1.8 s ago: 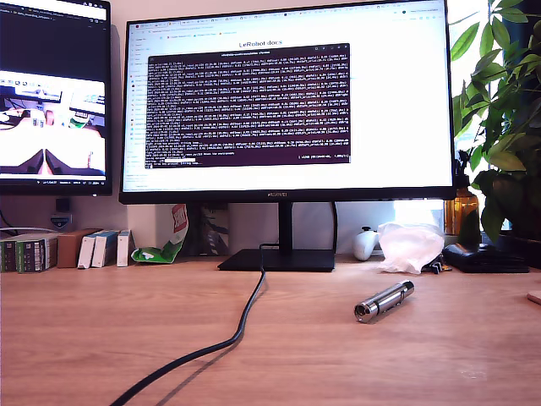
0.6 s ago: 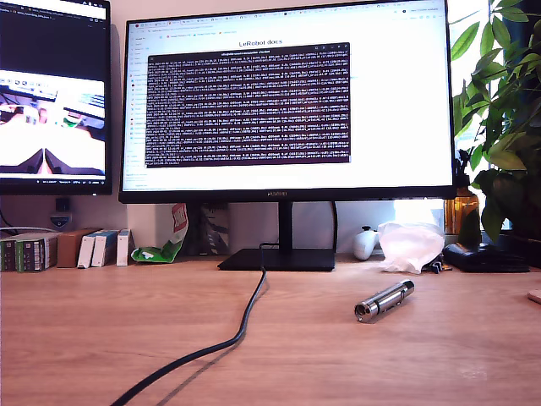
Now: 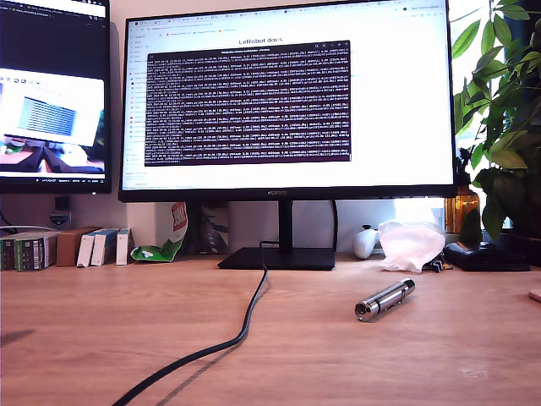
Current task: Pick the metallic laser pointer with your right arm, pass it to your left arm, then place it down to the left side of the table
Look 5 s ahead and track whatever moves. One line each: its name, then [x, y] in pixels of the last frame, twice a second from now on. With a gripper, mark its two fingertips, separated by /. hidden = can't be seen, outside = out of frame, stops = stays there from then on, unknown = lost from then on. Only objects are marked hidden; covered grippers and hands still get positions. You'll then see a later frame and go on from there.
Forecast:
metallic laser pointer: [385, 301] [385, 301] [385, 301] [385, 301] [385, 301] [385, 301] [386, 301] [397, 302] [384, 283] [323, 216] [261, 119]
right gripper: outside outside outside [418, 208]/[424, 210] [400, 243]/[418, 251] [361, 270]/[395, 287] [359, 293]/[392, 312] [369, 306]/[389, 318] [355, 290]/[367, 298] [298, 222]/[306, 228] [239, 121]/[245, 125]

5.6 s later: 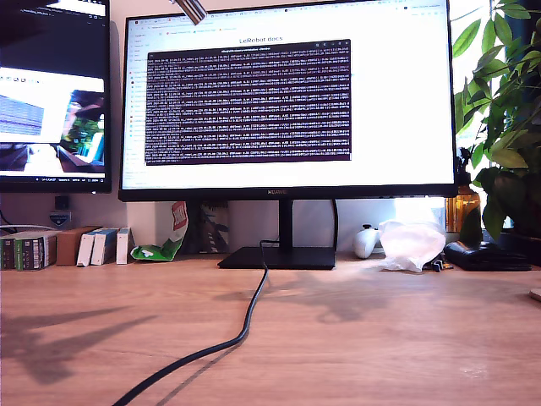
metallic laser pointer: [186, 3] hidden hidden hidden hidden [110, 8] [65, 23] [64, 25] [60, 37] [53, 54] [52, 104]
left gripper: [63, 17]/[72, 4] [136, 1]/[147, 0] outside outside outside [138, 3]/[131, 3] [99, 32]/[93, 36] [100, 38]/[93, 40] [98, 57]/[91, 59] [94, 85]/[88, 88] [88, 137]/[82, 139]
right gripper: [169, 0]/[173, 2] outside outside outside outside outside [240, 7]/[247, 17] [296, 36]/[299, 42] [355, 39]/[357, 43] [416, 25]/[419, 29] outside

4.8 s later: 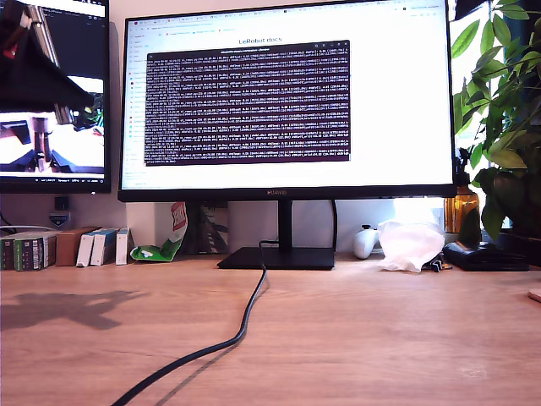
metallic laser pointer: [48, 64] [56, 151] [58, 184] [48, 229] [44, 256] [44, 271] [44, 284] [43, 294] [42, 305] stops
left gripper: [92, 101]/[86, 105] [83, 181]/[76, 182] [76, 222]/[62, 225] [59, 261]/[42, 268] [49, 281]/[31, 288] [45, 286]/[26, 294] [40, 291]/[19, 299] [31, 292]/[8, 301] [16, 287]/[0, 298] [0, 261]/[0, 268] [0, 224]/[0, 226]

